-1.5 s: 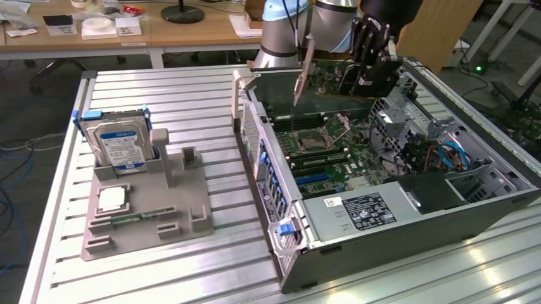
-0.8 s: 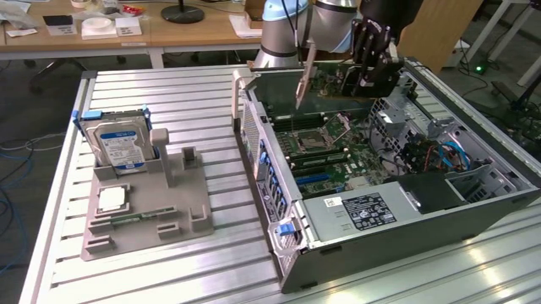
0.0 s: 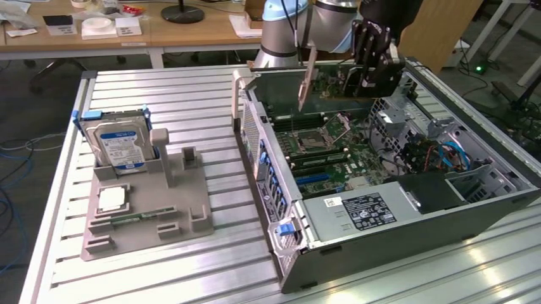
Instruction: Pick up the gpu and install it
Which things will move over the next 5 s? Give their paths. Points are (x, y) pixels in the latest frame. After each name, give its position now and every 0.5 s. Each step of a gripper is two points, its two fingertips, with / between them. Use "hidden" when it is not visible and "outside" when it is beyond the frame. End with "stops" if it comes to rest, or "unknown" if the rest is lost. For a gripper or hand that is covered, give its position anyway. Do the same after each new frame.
graphics card with metal bracket: (351, 79) (351, 80) (351, 80) (351, 81) (350, 83) (349, 86) (349, 89) (348, 90) stops
gripper: (355, 89)/(359, 96) (354, 90)/(359, 97) (354, 90)/(359, 97) (354, 90)/(359, 97) (353, 93)/(358, 99) (352, 97)/(356, 103) (351, 99)/(355, 106) stops

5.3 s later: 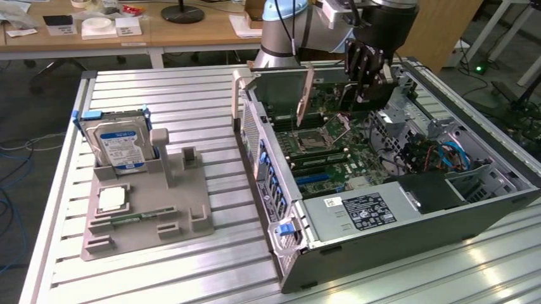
graphics card with metal bracket: (347, 95) (346, 96) (346, 98) (345, 101) (345, 103) (345, 104) (344, 105) (343, 106) (342, 108) stops
gripper: (350, 104)/(354, 110) (349, 105)/(353, 112) (349, 107)/(353, 114) (348, 109)/(352, 116) (349, 112)/(353, 119) (349, 113)/(353, 120) (348, 113)/(352, 120) (347, 114)/(351, 121) (347, 116)/(351, 123) stops

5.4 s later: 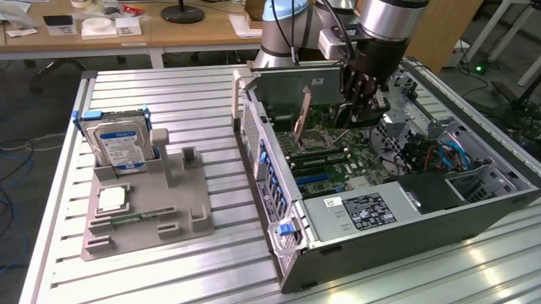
graphics card with metal bracket: (341, 112) (340, 114) (338, 115) (338, 117) (337, 119) (336, 121) (335, 122) (334, 124) (333, 126) stops
gripper: (345, 121)/(349, 128) (344, 121)/(348, 128) (343, 122)/(347, 129) (342, 124)/(346, 131) (341, 126)/(346, 133) (340, 128)/(344, 135) (339, 129)/(343, 136) (338, 130)/(342, 137) (338, 130)/(342, 138) stops

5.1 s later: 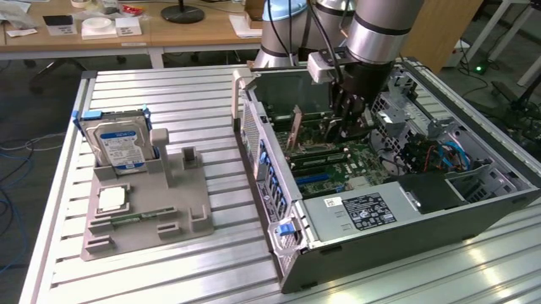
graphics card with metal bracket: (330, 129) (328, 132) (327, 134) (326, 135) (326, 136) (326, 137) (326, 139) (325, 141) (324, 143) stops
gripper: (335, 135)/(339, 142) (334, 137)/(338, 144) (332, 139)/(336, 146) (332, 139)/(335, 147) (332, 140)/(335, 147) (332, 141)/(336, 149) (332, 144)/(335, 151) (331, 146)/(334, 153) (329, 148)/(332, 155) stops

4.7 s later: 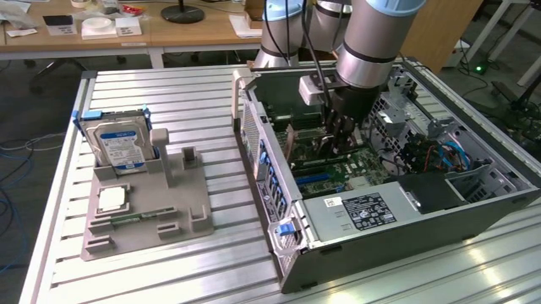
graphics card with metal bracket: (322, 146) (322, 148) (322, 148) (320, 148) (319, 150) (318, 151) (317, 152) (317, 154) (316, 155) stops
gripper: (328, 150)/(331, 157) (328, 151)/(331, 158) (328, 151)/(331, 158) (326, 152)/(330, 159) (326, 153)/(329, 160) (325, 155)/(329, 162) (324, 155)/(328, 163) (324, 156)/(328, 164) (323, 157)/(327, 165) stops

